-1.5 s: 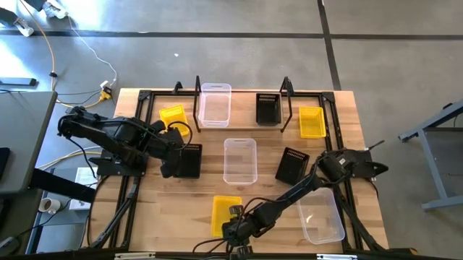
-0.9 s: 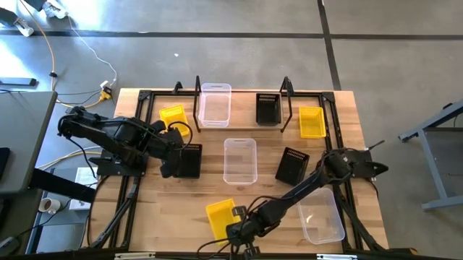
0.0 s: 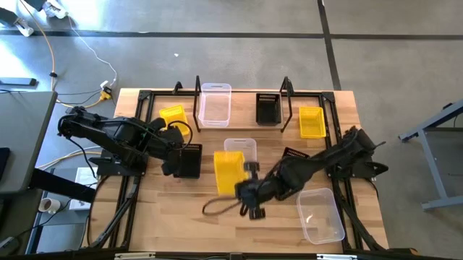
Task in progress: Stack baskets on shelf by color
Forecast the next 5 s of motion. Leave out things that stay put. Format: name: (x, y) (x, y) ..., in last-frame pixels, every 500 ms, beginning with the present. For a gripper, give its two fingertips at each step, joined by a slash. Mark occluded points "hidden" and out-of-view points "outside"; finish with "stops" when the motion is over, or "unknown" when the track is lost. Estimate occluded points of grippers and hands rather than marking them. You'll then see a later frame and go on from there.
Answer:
yellow basket: (229, 173) (243, 133) (256, 92) (252, 92) (251, 94) (258, 90) (260, 84) (250, 91) (243, 101) (245, 106) (246, 108)
robot's left gripper: (176, 143)/(179, 151) (179, 126)/(183, 134) (186, 112)/(190, 120) (184, 107)/(188, 114) (182, 103)/(187, 111) (179, 98)/(184, 105) (177, 95)/(182, 102) stops
robot's right gripper: (239, 190)/(239, 190) (248, 136)/(248, 136) (257, 105)/(257, 105) (251, 115)/(251, 115) (252, 115)/(252, 115) (261, 109)/(261, 109) (263, 107)/(263, 107) (251, 109)/(251, 109) (248, 121)/(248, 121) stops

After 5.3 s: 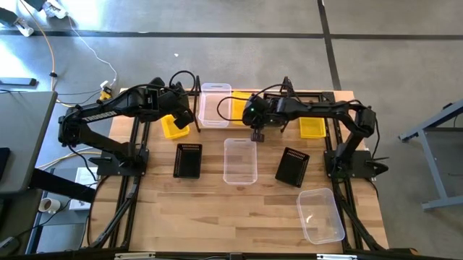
robot's left gripper: (177, 95)/(182, 102) (177, 95)/(182, 102) (177, 96)/(182, 102) (177, 96)/(182, 102) (177, 96)/(182, 102) (177, 96)/(182, 102) (177, 96)/(183, 103) (180, 102)/(185, 109) (184, 109)/(188, 116) stops
robot's right gripper: (249, 124)/(249, 124) (249, 124)/(249, 124) (250, 123)/(250, 123) (250, 124)/(250, 124) (250, 124)/(250, 123) (250, 123)/(250, 120) (251, 128)/(252, 125) (259, 141)/(261, 138) (274, 171)/(275, 168) (286, 188)/(288, 183) (285, 187)/(287, 182)

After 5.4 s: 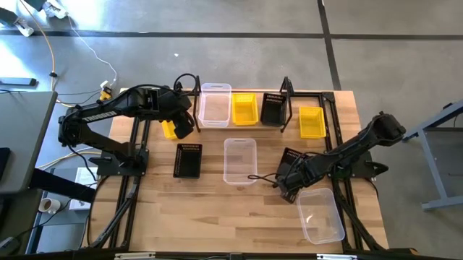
black basket: (292, 168) (285, 172) (278, 168) (265, 141) (268, 128) (271, 115) (273, 105) stops
robot's right gripper: (288, 187)/(290, 184) (281, 189)/(281, 189) (277, 183)/(277, 183) (267, 157)/(267, 157) (272, 131)/(272, 131) (278, 121)/(278, 121) (277, 123)/(277, 123) (278, 122)/(278, 122) (277, 119)/(277, 118) (276, 119)/(276, 116) (277, 123)/(278, 120)

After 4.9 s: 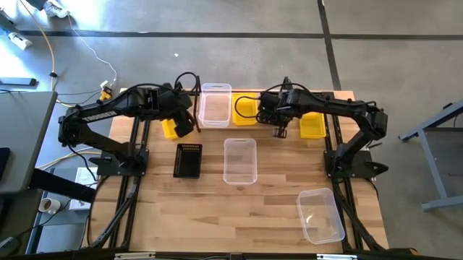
yellow basket: (174, 121) (174, 121) (174, 121) (174, 121) (175, 121) (175, 117) (172, 102) (170, 86) (181, 90) (201, 113) (213, 133)
robot's left gripper: (185, 106)/(189, 113) (171, 111)/(177, 117) (159, 117)/(166, 120) (160, 124)/(167, 124) (160, 126)/(167, 125) (164, 125)/(166, 125) (165, 120)/(165, 120) (158, 90)/(158, 90) (168, 81)/(168, 81) (192, 112)/(192, 112) (205, 133)/(205, 133)
robot's right gripper: (278, 120)/(279, 117) (274, 132)/(275, 129) (278, 127)/(278, 123) (283, 114)/(284, 110) (284, 110)/(284, 107) (283, 111)/(283, 107) (281, 115)/(281, 111) (278, 122)/(278, 118) (271, 136)/(271, 132) (256, 156)/(256, 152) (244, 167)/(243, 162)

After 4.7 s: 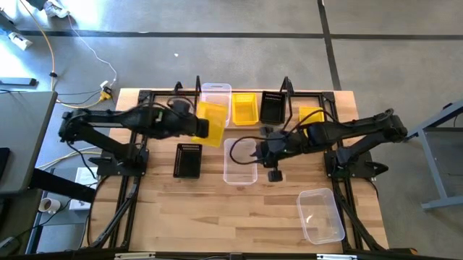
yellow basket: (210, 124) (215, 138) (218, 141) (220, 141) (222, 141) (223, 140) (223, 140) (228, 140) (229, 141) (232, 147) (244, 140)
robot's left gripper: (199, 121)/(199, 121) (205, 137)/(205, 137) (205, 142)/(205, 142) (208, 141)/(208, 141) (210, 138)/(210, 138) (212, 138)/(212, 138) (212, 137)/(212, 137) (216, 138)/(216, 138) (217, 141)/(218, 141) (215, 141)/(221, 144) (212, 131)/(217, 134)
robot's right gripper: (252, 162)/(251, 158) (239, 168)/(238, 163) (224, 171)/(223, 166) (220, 167)/(220, 163) (223, 164)/(224, 160) (224, 160)/(224, 156) (225, 162)/(225, 158) (228, 163)/(228, 159) (230, 161)/(230, 160) (238, 163)/(238, 163) (248, 160)/(248, 160)

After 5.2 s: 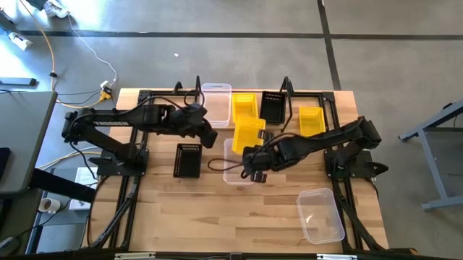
yellow basket: (248, 136) (247, 118) (246, 100) (244, 101) (244, 104) stops
robot's left gripper: (210, 126)/(215, 130) (208, 123)/(212, 128) (207, 119)/(212, 123) (206, 115)/(211, 119) (206, 115)/(211, 119) (206, 114)/(210, 119) (207, 115)/(210, 120) (207, 114)/(210, 120) (208, 118)/(211, 124) (209, 124)/(211, 130) (210, 124)/(211, 130)
robot's right gripper: (252, 153)/(252, 153) (259, 122)/(259, 122) (253, 112)/(253, 112) (251, 116)/(251, 116) (251, 118)/(251, 118) (251, 118)/(251, 118) (251, 117)/(251, 115) (250, 121)/(251, 117) (251, 142)/(254, 140) (255, 150)/(259, 149) (255, 155)/(259, 154)

